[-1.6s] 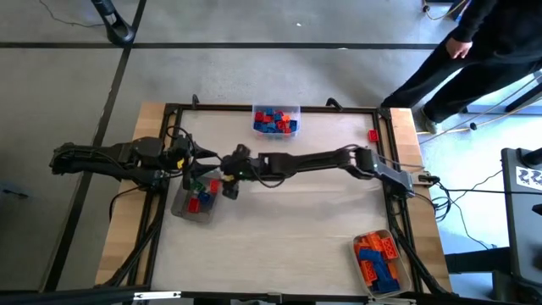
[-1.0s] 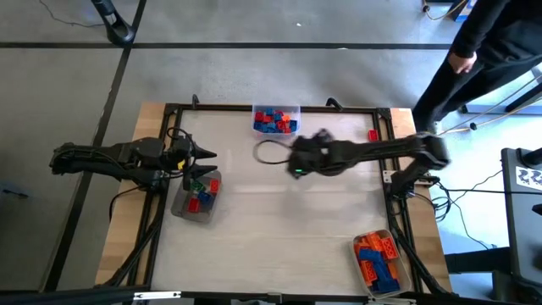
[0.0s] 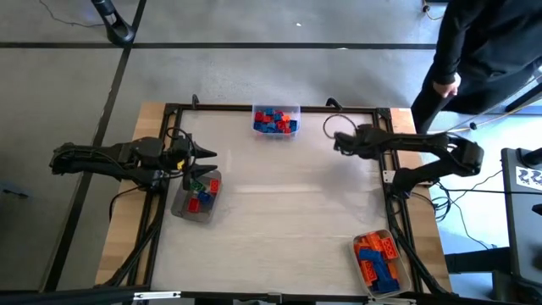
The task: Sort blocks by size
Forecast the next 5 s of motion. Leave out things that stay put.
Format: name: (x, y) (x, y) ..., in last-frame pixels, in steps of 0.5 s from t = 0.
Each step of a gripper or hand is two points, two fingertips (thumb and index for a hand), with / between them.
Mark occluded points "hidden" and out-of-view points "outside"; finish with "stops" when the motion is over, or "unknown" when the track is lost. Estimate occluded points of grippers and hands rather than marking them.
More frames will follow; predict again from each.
human hand: (455, 94)/(445, 97) (430, 65)/(421, 67) (405, 35)/(397, 37) (383, 16)/(376, 18) (397, 32)/(388, 34) (418, 39)/(410, 41) (434, 54)/(425, 56) (440, 77)/(431, 79) (456, 104)/(446, 105) outside outside
robot's right gripper: (362, 145)/(371, 145) (371, 136)/(372, 136) (377, 136)/(379, 137) (368, 140)/(370, 140) (359, 145)/(361, 145) (369, 134)/(373, 134) (368, 128)/(379, 132) (361, 132)/(372, 134) (350, 138)/(361, 138) (353, 130)/(364, 133) (356, 128)/(367, 131)

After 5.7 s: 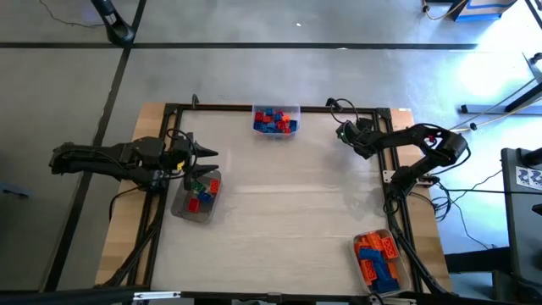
red toy block: hidden hidden (296, 155) (261, 164) (220, 174) (206, 179) stops
robot's left gripper: (218, 154)/(218, 166) (218, 154)/(218, 166) (218, 154)/(218, 166) (218, 154)/(218, 166) (218, 154)/(219, 166) (218, 153)/(219, 164) (207, 152)/(207, 161) (203, 159)/(203, 161) (204, 160)/(204, 161) (209, 174)/(209, 175) (209, 176)/(209, 177)
robot's right gripper: (357, 131)/(364, 132) (334, 137)/(340, 136) (297, 157)/(300, 152) (259, 168)/(261, 161) (217, 178)/(218, 170) (201, 181)/(204, 169) (221, 175)/(223, 163) (243, 170)/(243, 170) (281, 161)/(282, 159) (290, 178)/(290, 176) (315, 172)/(315, 171)

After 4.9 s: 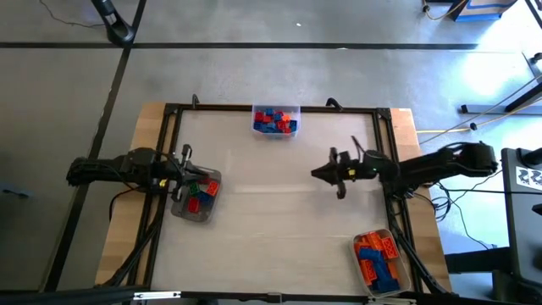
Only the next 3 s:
robot's right gripper: (309, 174)/(309, 172) (328, 169)/(328, 168) (338, 171)/(337, 169) stops

